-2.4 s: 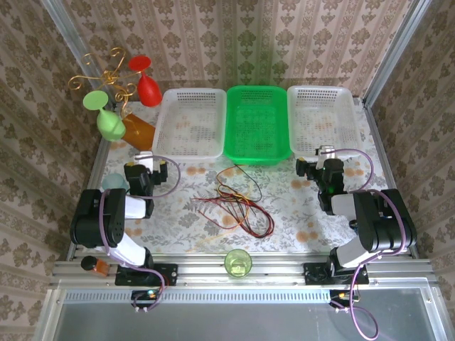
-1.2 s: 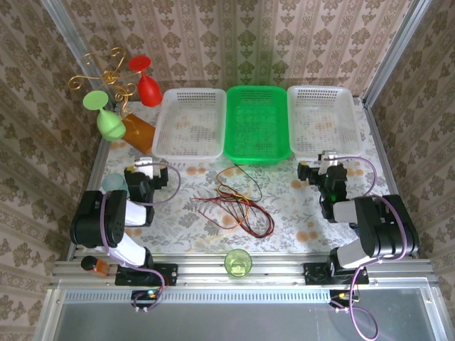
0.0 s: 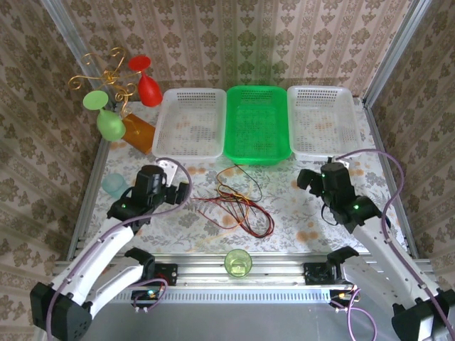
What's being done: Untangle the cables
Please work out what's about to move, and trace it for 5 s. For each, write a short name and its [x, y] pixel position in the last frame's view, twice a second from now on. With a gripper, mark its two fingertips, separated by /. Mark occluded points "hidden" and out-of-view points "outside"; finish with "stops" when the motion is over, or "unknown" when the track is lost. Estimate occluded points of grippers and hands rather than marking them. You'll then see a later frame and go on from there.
yellow cable: [231, 208] [231, 208] [231, 208] [232, 206] [233, 201] [234, 197] [233, 181] [233, 178] [233, 175] [235, 170] [236, 164]
red cable: [225, 200] [225, 200] [225, 200] [226, 199] [227, 197] [227, 195] [227, 183] [227, 183] [227, 182] [229, 179] [230, 177]
robot's left gripper: [161, 175]/[184, 183] [185, 208]/[203, 212] [194, 228]/[205, 229] [193, 239]/[203, 240] [199, 240]/[203, 241] [214, 213]/[214, 213] [217, 164]/[217, 164] [224, 163]/[224, 163] [222, 156]/[232, 162] [190, 159]/[205, 177] [209, 175]/[216, 189]
robot's right gripper: [305, 174]/[331, 182] [283, 184]/[308, 191] [276, 185]/[300, 192] [274, 186]/[298, 192] [274, 187]/[298, 192] [271, 179]/[295, 183] [263, 175]/[280, 165] [238, 175]/[246, 164] [230, 165]/[230, 165] [234, 157]/[234, 157] [232, 154]/[233, 154]

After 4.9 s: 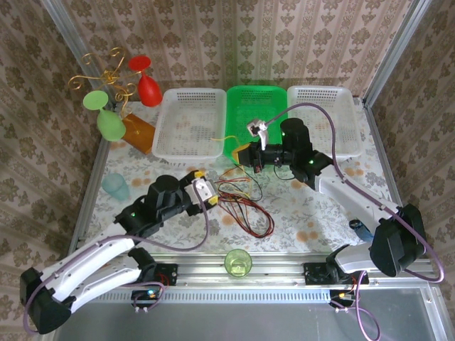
yellow cable: [236, 165] [237, 162] [246, 144] [277, 124] [313, 113] [348, 115] [369, 107] [386, 96] [368, 76] [352, 83] [332, 117]
red cable: [230, 178] [230, 176] [226, 157] [245, 133] [246, 122] [237, 116] [220, 123] [201, 133] [214, 144] [245, 148] [240, 153]
robot's left gripper: [205, 177]/[215, 195] [219, 175]/[221, 178] [213, 140]/[213, 140] [203, 118]/[204, 118] [185, 111]/[185, 112] [146, 109]/[146, 109] [131, 114]/[131, 114] [177, 118]/[177, 118] [204, 118]/[204, 118] [220, 125]/[220, 126] [221, 126]/[222, 126]
robot's right gripper: [232, 154]/[233, 154] [233, 152]/[233, 151] [251, 130]/[252, 130] [292, 103]/[293, 103] [339, 98]/[340, 98] [379, 108]/[379, 109] [406, 119]/[407, 120] [402, 94]/[402, 95] [395, 26]/[395, 26] [372, 36]/[373, 36] [330, 106]/[331, 106]

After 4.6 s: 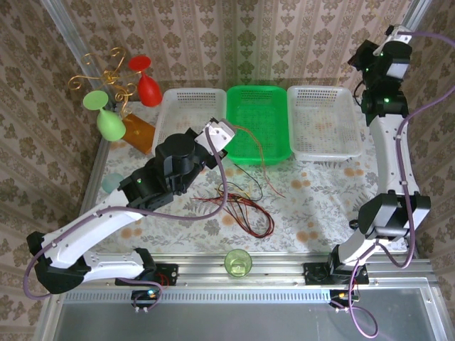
yellow cable: [350, 89] [327, 124] [323, 126] stops
red cable: [252, 148] [237, 154] [245, 158] [256, 135] [263, 110] [255, 78] [255, 117] [260, 131] [259, 131] [255, 139] [255, 139]
robot's left gripper: [220, 126]/[220, 126] [222, 126]/[223, 126] [227, 127]/[227, 127] [232, 111]/[232, 111] [238, 67]/[238, 67] [232, 48]/[233, 48] [246, 105]/[246, 105] [250, 133]/[250, 133] [241, 139]/[250, 139] [240, 124]/[256, 126] [232, 122]/[248, 126]
robot's right gripper: [368, 42]/[369, 43] [326, 120]/[326, 120] [327, 138]/[328, 138] [323, 121]/[341, 129] [321, 122]/[341, 132] [323, 125]/[343, 136] [321, 132]/[341, 143] [319, 135]/[339, 146] [319, 134]/[339, 146] [318, 135]/[338, 146] [295, 163]/[312, 170]

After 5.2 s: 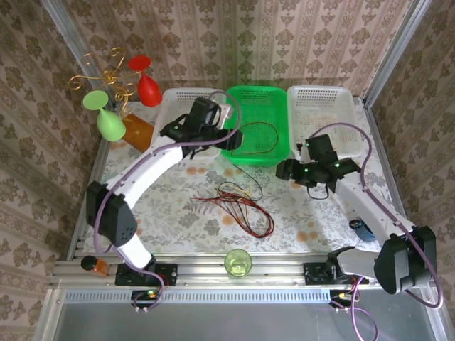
yellow cable: [236, 190] [236, 190] [236, 190] [236, 190] [234, 186] [231, 172] [232, 153] [239, 141] [245, 133] [251, 126] [259, 127]
black cable: [242, 185] [242, 185] [242, 185] [242, 186] [240, 185] [235, 178] [233, 163] [238, 151] [242, 146] [246, 142] [245, 136]
robot's left gripper: [223, 134]/[239, 138] [206, 163]/[221, 163] [195, 171]/[210, 170] [192, 171]/[206, 170] [188, 172]/[202, 171] [188, 170]/[202, 169] [193, 163]/[206, 163] [215, 157]/[227, 165] [234, 155]/[240, 162] [241, 157]/[241, 157] [221, 148]/[221, 148]
robot's right gripper: [278, 172]/[293, 177] [246, 182]/[257, 177] [233, 185]/[240, 178] [232, 190]/[236, 185] [235, 187]/[236, 187] [236, 169]/[236, 169] [239, 149]/[240, 149] [248, 136]/[248, 136] [253, 130]/[254, 130] [260, 125]/[261, 124] [271, 126]/[271, 126]

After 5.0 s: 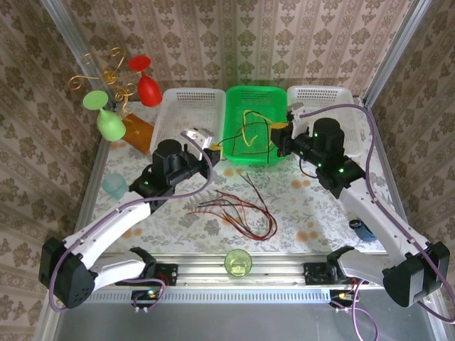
yellow cable: [259, 127] [267, 129] [293, 128] [318, 126] [323, 126] [322, 126] [321, 126] [320, 126] stops
black cable: [245, 136] [233, 133] [232, 129] [213, 125] [195, 108] [189, 100] [187, 106] [189, 114] [194, 125] [198, 134] [199, 134]
robot's left gripper: [221, 148]/[221, 148] [200, 142]/[200, 142] [193, 137]/[193, 137] [179, 123]/[179, 123] [175, 100]/[175, 100] [166, 100]/[166, 100] [166, 112]/[166, 112] [150, 96]/[150, 96] [186, 117]/[186, 117] [186, 123]/[187, 123] [192, 128]/[192, 128]
robot's right gripper: [271, 126]/[271, 126] [289, 127]/[289, 126] [316, 130]/[317, 130] [343, 131]/[344, 132] [342, 132]/[342, 132] [340, 132]/[341, 132] [339, 132]/[340, 132] [338, 132]/[338, 132] [336, 132]/[337, 132] stops

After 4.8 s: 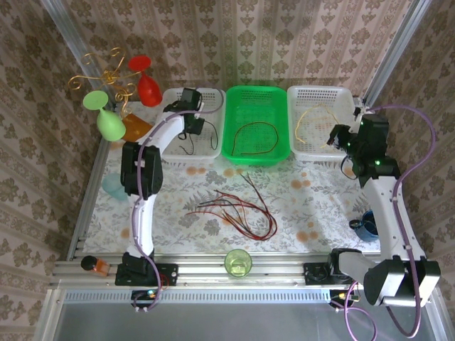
yellow cable: [317, 125] [316, 129] [316, 129] [317, 130] [318, 131] stops
robot's left gripper: [191, 127]/[192, 127] [181, 122]/[194, 126] [179, 111]/[199, 116] [193, 105]/[210, 110] [203, 119]/[220, 124] [196, 117]/[215, 122] [194, 137]/[214, 141] [195, 164]/[214, 167] [191, 181]/[209, 181] stops
robot's right gripper: [336, 129]/[336, 129] [335, 134]/[335, 134] [335, 132]/[335, 132] [334, 131]/[334, 132] [336, 130]/[336, 130] [330, 129]/[337, 134] [321, 126]/[334, 133] [276, 179]/[286, 180] [244, 197]/[251, 198] [240, 205]/[244, 205] [239, 199]/[239, 199]

